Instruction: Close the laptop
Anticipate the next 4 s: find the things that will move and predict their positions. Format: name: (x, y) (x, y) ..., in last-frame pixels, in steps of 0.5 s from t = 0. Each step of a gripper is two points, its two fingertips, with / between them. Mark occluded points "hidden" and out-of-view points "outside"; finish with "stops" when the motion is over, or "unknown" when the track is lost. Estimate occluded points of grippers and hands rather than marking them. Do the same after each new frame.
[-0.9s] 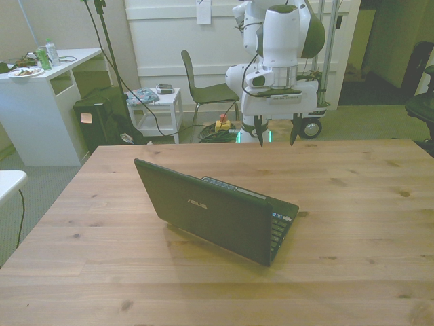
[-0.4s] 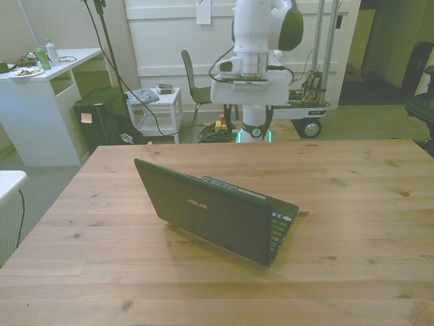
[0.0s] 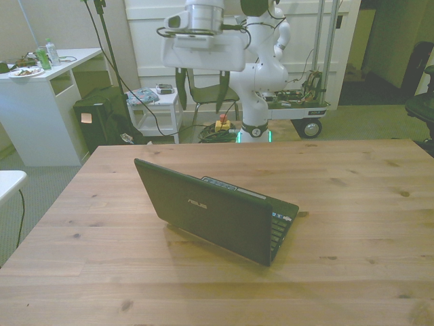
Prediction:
black ASUS laptop: (216, 212) (216, 212) (216, 212) (216, 212) (216, 212) (216, 212) (217, 211) (222, 207) (229, 202)
robot gripper: (184, 110)/(217, 113) (133, 117)/(168, 120) (99, 128)/(136, 133) (104, 148)/(141, 155) (113, 159)/(136, 164) (126, 170)/(137, 172) (165, 194)/(168, 195) (223, 196)/(226, 196) (246, 179)/(249, 179)

